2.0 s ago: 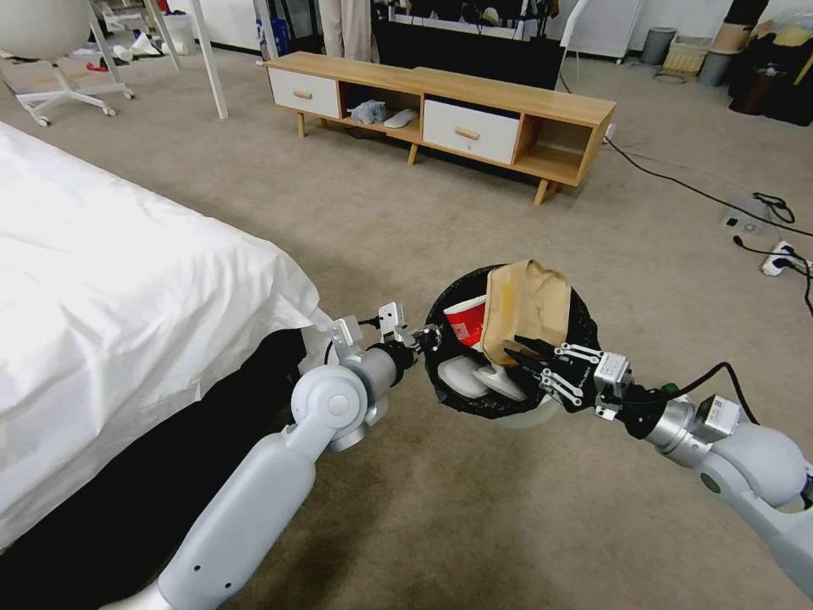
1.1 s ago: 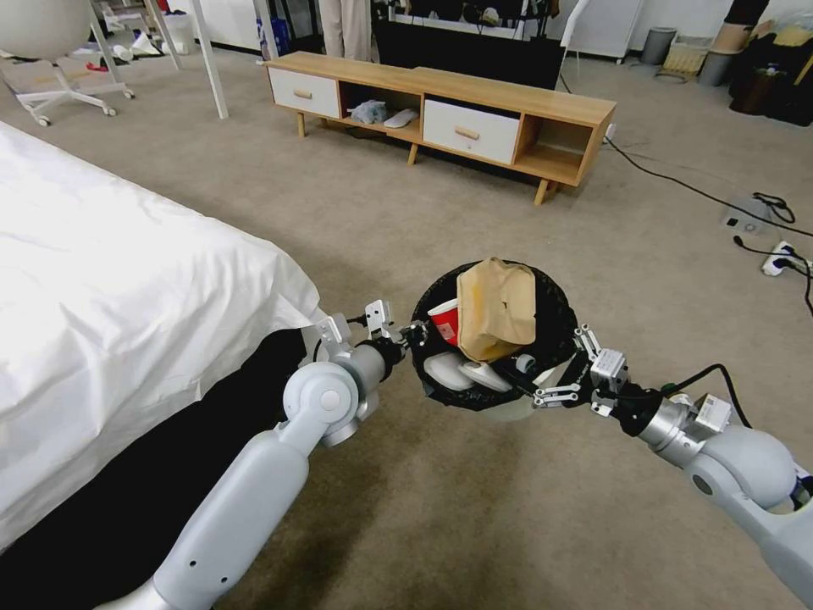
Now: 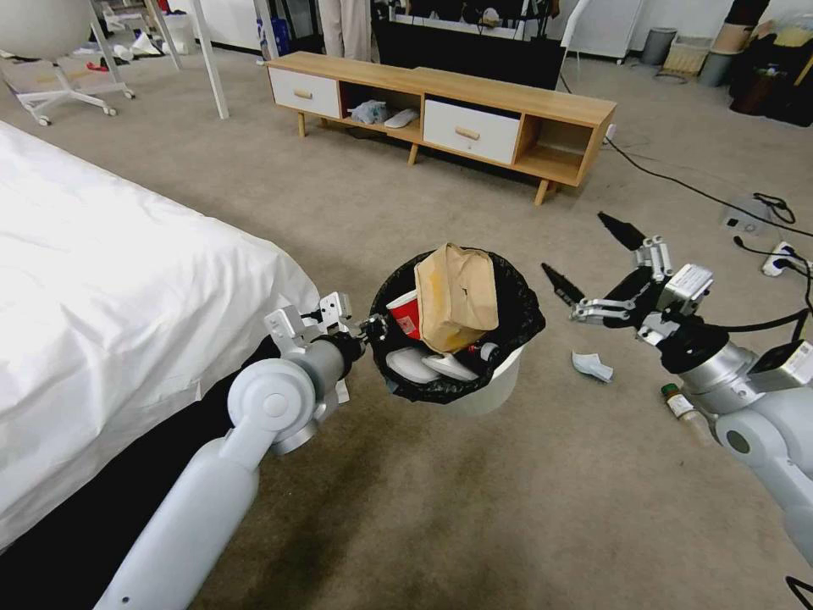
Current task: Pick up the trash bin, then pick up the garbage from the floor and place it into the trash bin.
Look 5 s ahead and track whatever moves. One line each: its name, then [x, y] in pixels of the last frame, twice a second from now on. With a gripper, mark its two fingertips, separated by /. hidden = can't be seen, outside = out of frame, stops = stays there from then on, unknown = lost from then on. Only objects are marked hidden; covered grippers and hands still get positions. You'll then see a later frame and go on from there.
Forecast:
white trash bin with black liner: [457, 332] [450, 329] [442, 326] [440, 324] [440, 322] [441, 320] stops
brown paper bag: [455, 297] [449, 297] [443, 297] [441, 296] [441, 294] [442, 292] stops
plastic bottle with green cap: [686, 413] hidden hidden hidden hidden [608, 372] [601, 368] [594, 366] [594, 366] [595, 368] [599, 376]
crumpled white tissue: [592, 366] [592, 366] [592, 366] [584, 363] [564, 357] [524, 345] [516, 343] [511, 342] [511, 342] [511, 343] [512, 350]
robot's left gripper: [388, 315]/[389, 315] [367, 319]/[368, 319] [364, 308]/[366, 307] [367, 306]/[369, 305] [367, 305]/[369, 304] [368, 303]/[370, 302] stops
robot's right gripper: [614, 216]/[556, 263] [667, 270]/[603, 273] [676, 341]/[617, 324] [679, 355]/[622, 334] [682, 354]/[624, 334] [683, 351]/[626, 332] [685, 350]/[627, 332] [693, 340]/[631, 327] [694, 328]/[630, 320] stops

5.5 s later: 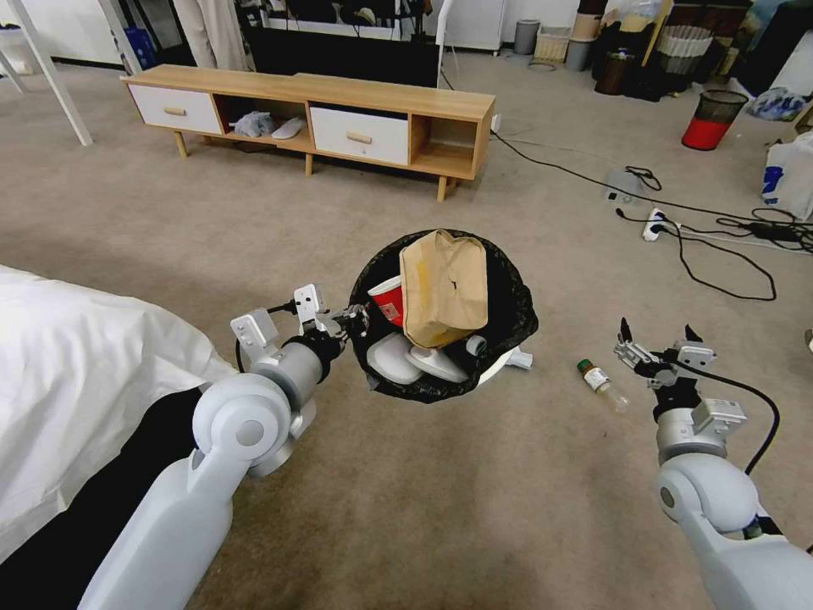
plastic bottle with green cap: [603, 385] [607, 397] [600, 403] [578, 403] [568, 410] [573, 423] [579, 440] [585, 452] [590, 463] [594, 471] [594, 471]
crumpled white tissue: [513, 357] [517, 366] [509, 375] [489, 381] [479, 390] [480, 402] [480, 415] [482, 426] [485, 435] [486, 442] [486, 442]
robot's right gripper: [690, 329]/[627, 320] [689, 329]/[626, 320] [687, 328]/[625, 319] [686, 328]/[624, 319] [683, 328]/[622, 320] [682, 328]/[621, 320] [682, 328]/[621, 320] [683, 328]/[622, 320] [686, 325]/[624, 320] [686, 359]/[630, 353] [655, 430]/[605, 434]

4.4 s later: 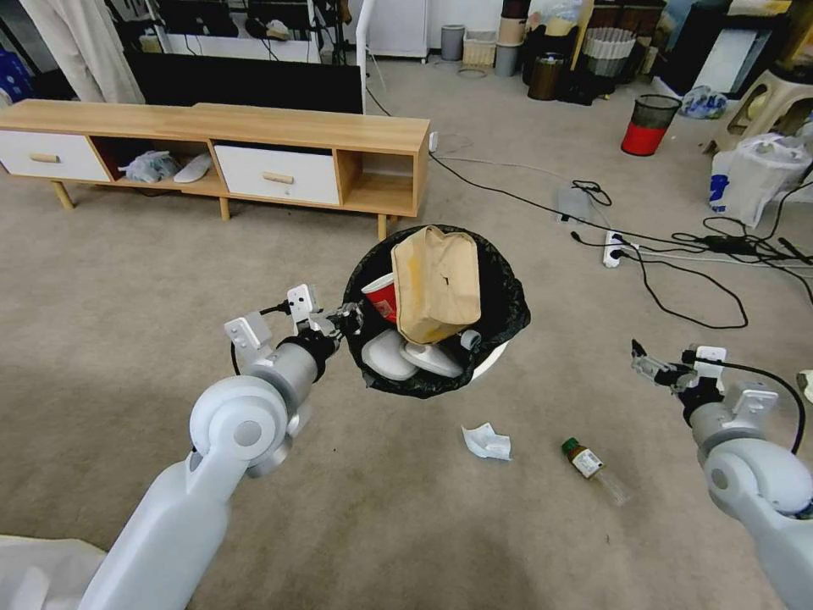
plastic bottle with green cap: [594, 471] [594, 471] [594, 471] [594, 471] [594, 471] [594, 471] [594, 471] [594, 471] [594, 471] [597, 469] [606, 413]
robot's right gripper: [694, 348]/[637, 341] [660, 423]/[608, 424] [641, 447]/[599, 459] [645, 449]/[605, 462] [654, 452]/[613, 463] [636, 465]/[597, 476] [638, 470]/[599, 480] [633, 478]/[595, 488] [619, 476]/[595, 484] [612, 478]/[603, 481] [619, 432]/[609, 435]

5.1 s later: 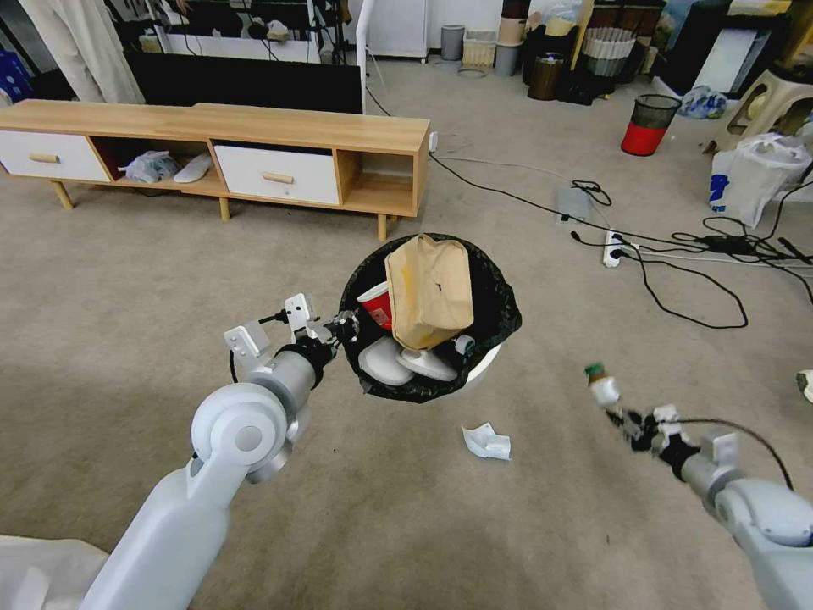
white trash bin with black liner: [429, 318] [434, 327] [440, 338] [453, 350] [462, 359] [470, 365] [473, 368] [477, 365] stops
brown paper bag: [428, 291] [432, 300] [438, 309] [451, 319] [465, 331] [476, 343] stops
plastic bottle with green cap: [608, 399] [579, 321] [553, 258] [532, 270] [515, 302] [511, 325] [510, 326] [504, 322] [500, 326] [503, 333] [509, 338]
robot's left gripper: [360, 306]/[362, 305] [361, 314]/[363, 314] [372, 326]/[373, 325] [384, 334]/[385, 334] [396, 337]/[398, 336] [406, 339]/[408, 338] [409, 344]/[411, 344] stops
robot's right gripper: [621, 415]/[611, 418] [597, 304]/[585, 309] [567, 273]/[555, 282] [546, 280]/[536, 291] [529, 313]/[521, 324] [527, 337]/[520, 347] [526, 334]/[519, 344] [520, 329]/[513, 340] [518, 337]/[511, 348] [522, 331]/[507, 350] [535, 320]/[502, 361]

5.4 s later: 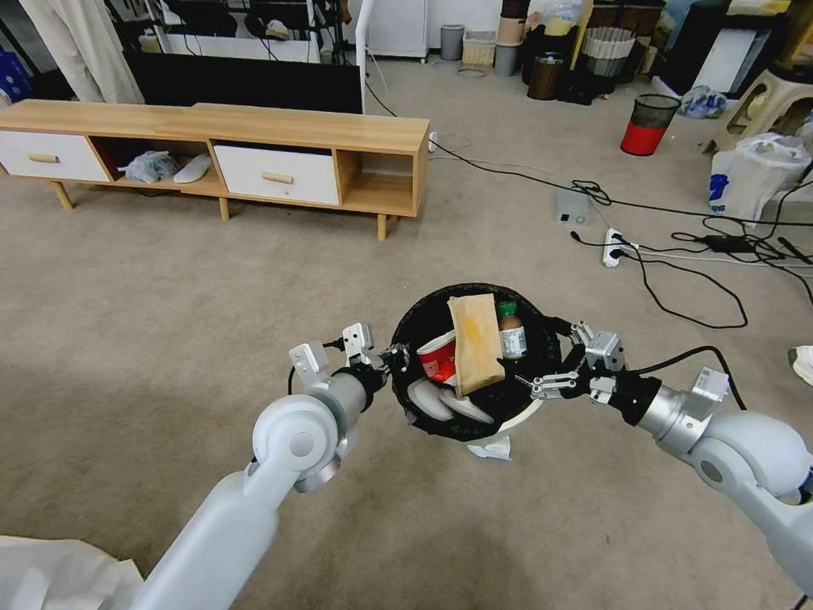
white trash bin with black liner: [476, 363] [464, 356] [450, 348] [436, 337] [428, 322] [422, 316] [423, 318] [424, 319] stops
brown paper bag: [476, 343] [463, 334] [449, 325] [434, 314] [427, 300] [419, 297] [420, 299] [422, 300] [423, 304] stops
plastic bottle with green cap: [513, 342] [499, 332] [485, 322] [470, 311] [464, 297] [457, 294] [459, 295] [460, 296] stops
robot's left gripper: [410, 342]/[412, 342] [401, 338]/[402, 338] [382, 328]/[383, 328] [371, 321]/[372, 321] [365, 311]/[366, 310] [357, 307]/[358, 306] [359, 308]/[360, 307] [360, 309]/[361, 309] stops
robot's right gripper: [539, 316]/[505, 359] [559, 263]/[518, 308] [638, 208]/[585, 242] [647, 242]/[596, 266] [601, 311]/[558, 335] [573, 360]/[535, 383] [536, 407]/[507, 435] [515, 412]/[489, 441] [516, 431]/[493, 460] [513, 433]/[491, 461] [498, 432]/[475, 459]

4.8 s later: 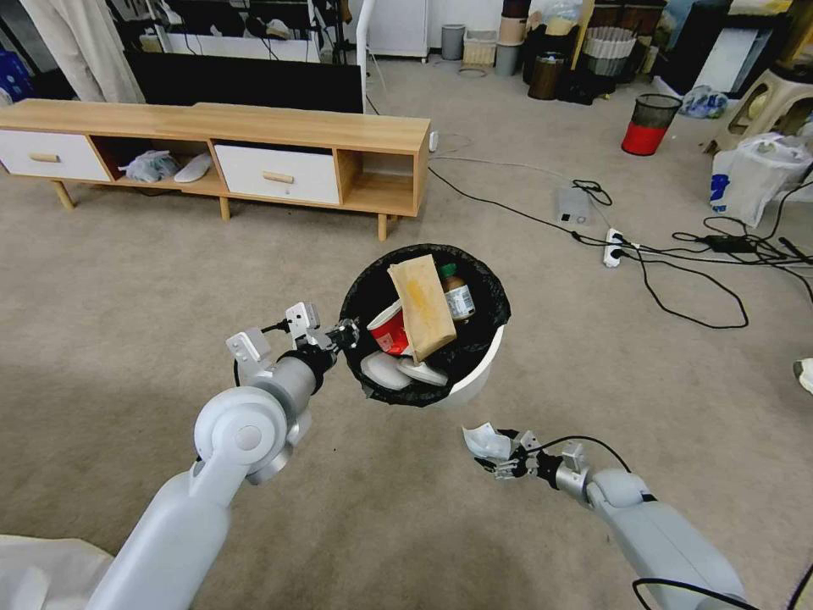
crumpled white tissue: [486, 442] [486, 442] [486, 442] [486, 442] [486, 442] [486, 442] [484, 441] [482, 441] [479, 441] [478, 440] [494, 408]
robot's right gripper: [501, 430]/[478, 458] [494, 436]/[474, 460] [488, 442]/[480, 451] [487, 441]/[487, 441] [488, 442]/[487, 443] [495, 436]/[481, 451] [481, 422]/[457, 447] [483, 443]/[467, 461] [476, 443]/[473, 447] [474, 442]/[474, 442] [493, 407]/[493, 408]

